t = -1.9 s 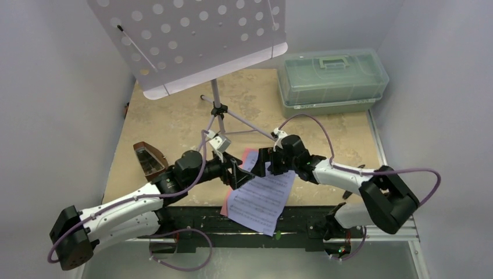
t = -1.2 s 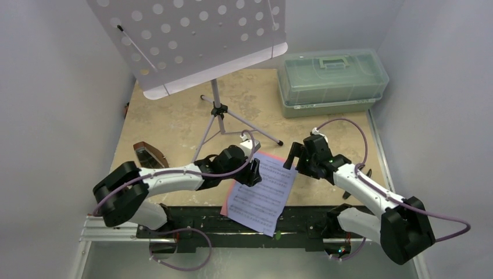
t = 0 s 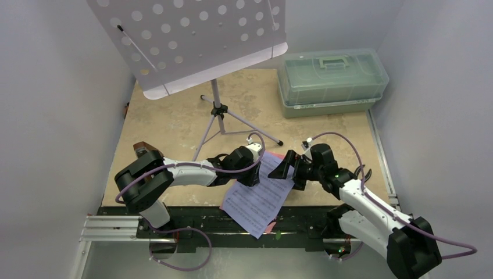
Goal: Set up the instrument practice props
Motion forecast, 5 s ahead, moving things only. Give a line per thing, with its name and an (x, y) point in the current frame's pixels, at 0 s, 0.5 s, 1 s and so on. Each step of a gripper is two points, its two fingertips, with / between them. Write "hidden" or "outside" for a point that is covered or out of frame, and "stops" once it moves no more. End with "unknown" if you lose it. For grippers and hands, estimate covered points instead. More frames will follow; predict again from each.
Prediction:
blue sheet music page: (259, 195) (259, 195) (260, 194) (261, 191) (265, 174) (268, 159) (262, 154) (241, 127) (221, 93) (223, 84) (236, 76)
robot's left gripper: (255, 179)/(258, 181) (255, 179)/(258, 181) (254, 179)/(258, 181) (253, 178)/(256, 180) (250, 151)/(261, 163) (239, 138)/(250, 152) (233, 138)/(240, 158) (239, 130)/(239, 130) (211, 101)/(211, 101) (218, 98)/(219, 99) (232, 94)/(234, 95)
robot's right gripper: (269, 175)/(281, 184) (273, 182)/(288, 189) (273, 179)/(286, 186) (277, 170)/(281, 172) (278, 158)/(278, 158) (287, 149)/(287, 149) (290, 146)/(290, 146) (273, 136)/(276, 116) (265, 114)/(263, 93) (264, 113)/(258, 93) (263, 87)/(263, 87)

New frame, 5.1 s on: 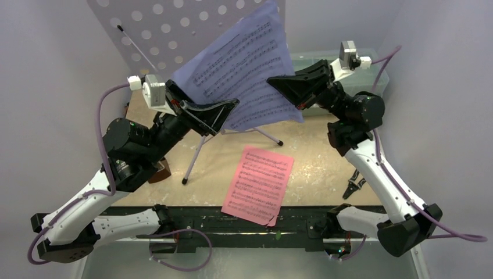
blue sheet music page: (240, 74) (299, 38) (317, 29) (319, 26) (318, 23) (317, 20) (317, 20) (317, 20) (314, 18) (297, 15) (277, 15)
robot's left gripper: (226, 86)/(237, 97) (228, 66)/(254, 76) (252, 46)/(277, 51) (264, 41)/(279, 41) (264, 25)/(277, 24) (270, 18)/(279, 17) (267, 10)/(274, 9) (275, 11)/(278, 11) stops
robot's right gripper: (270, 77)/(270, 77) (323, 34)/(323, 34) (341, 18)/(341, 18) (342, 11)/(342, 11) outside outside outside outside outside outside outside

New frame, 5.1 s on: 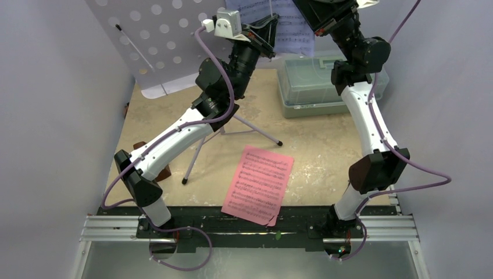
blue sheet music page: (271, 15) (266, 17) (262, 17) (255, 18) (251, 20) (250, 21) stops
robot's left gripper: (276, 14)/(277, 14) (275, 14)/(276, 15) (274, 15)/(275, 15) (273, 16)/(274, 16) (273, 16)/(274, 16) (261, 18)/(270, 18) (249, 24)/(272, 27) (254, 53)/(280, 71) (271, 140)/(285, 159) (256, 173)/(271, 187) (250, 174)/(265, 186)
robot's right gripper: outside (288, 2)/(288, 2) (286, 2)/(286, 2) (279, 6)/(279, 6) (272, 9)/(272, 9) (273, 10)/(273, 6) (295, 12)/(309, 10) (295, 93)/(312, 93) (279, 143)/(291, 148) (283, 153)/(297, 160) (273, 158)/(282, 161)

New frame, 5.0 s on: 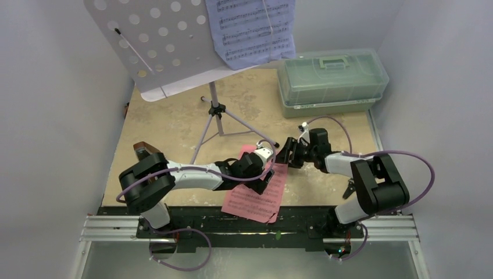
pink sheet music page: (256, 184) (262, 175) (285, 152) (274, 151) (261, 142) (247, 133) (247, 121) (249, 85) (228, 50) (211, 31) (199, 25)
robot's left gripper: (250, 173)/(266, 185) (249, 163)/(266, 175) (234, 124)/(255, 138) (234, 133)/(248, 156) (261, 158)/(263, 170) (238, 133)/(238, 133) (233, 118)/(234, 118) (218, 106)/(229, 119) (170, 104)/(187, 106) (146, 88)/(169, 80) (145, 81)/(171, 72)
robot's right gripper: (273, 160)/(280, 163) (278, 154)/(278, 154) (284, 148)/(284, 148) (294, 163)/(294, 163) (292, 158)/(292, 158) (280, 135)/(278, 123) (281, 130)/(273, 117) (282, 93)/(282, 92) (259, 41)/(259, 41) (246, 16)/(246, 16) (229, 9)/(229, 9)

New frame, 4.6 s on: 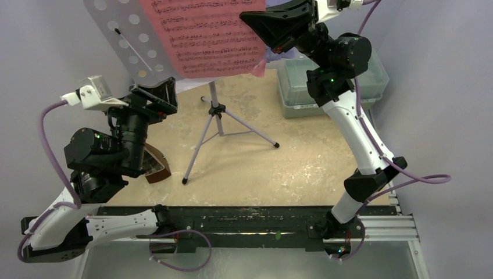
pink sheet music page: (206, 26) (196, 25) (193, 23) (192, 23) (191, 23) (184, 27) (177, 28) (178, 31) (179, 32) (182, 29) (195, 22)
robot's left gripper: (148, 85)/(173, 77) (147, 78)/(174, 70) (153, 76)/(172, 70) (156, 69)/(163, 66) (160, 69)/(162, 69) (163, 70)/(164, 69) (164, 70)/(166, 70) (159, 66)/(170, 63) (160, 62)/(166, 61) (161, 65)/(162, 65) (160, 66)/(161, 65)
robot's right gripper: (242, 13)/(242, 13) (228, 9)/(228, 9) (225, 4)/(225, 4) (222, 2)/(222, 2) outside outside outside (205, 2)/(205, 2) (205, 1)/(205, 1) outside outside

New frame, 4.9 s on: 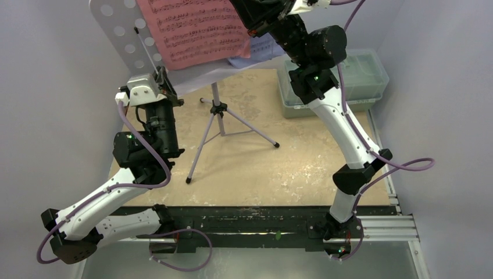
pink sheet music page: (195, 22) (193, 25) (192, 29) (183, 28) (165, 29) (150, 33) (145, 36) (147, 40) stops
robot's left gripper: (160, 66)/(161, 65) (162, 68)/(164, 68) (163, 69)/(164, 69) (163, 69)/(164, 69) (163, 69)/(164, 69) (163, 70)/(164, 70) (163, 70)/(164, 70) (160, 73)/(171, 72) (147, 82)/(176, 85) (142, 100)/(172, 112) (137, 107)/(166, 120)
robot's right gripper: outside outside outside outside (200, 3)/(200, 2) (188, 11)/(188, 11) (183, 18)/(183, 18) (183, 23)/(194, 17) (229, 63)/(254, 39) (227, 149)/(243, 128) (196, 162)/(209, 153)

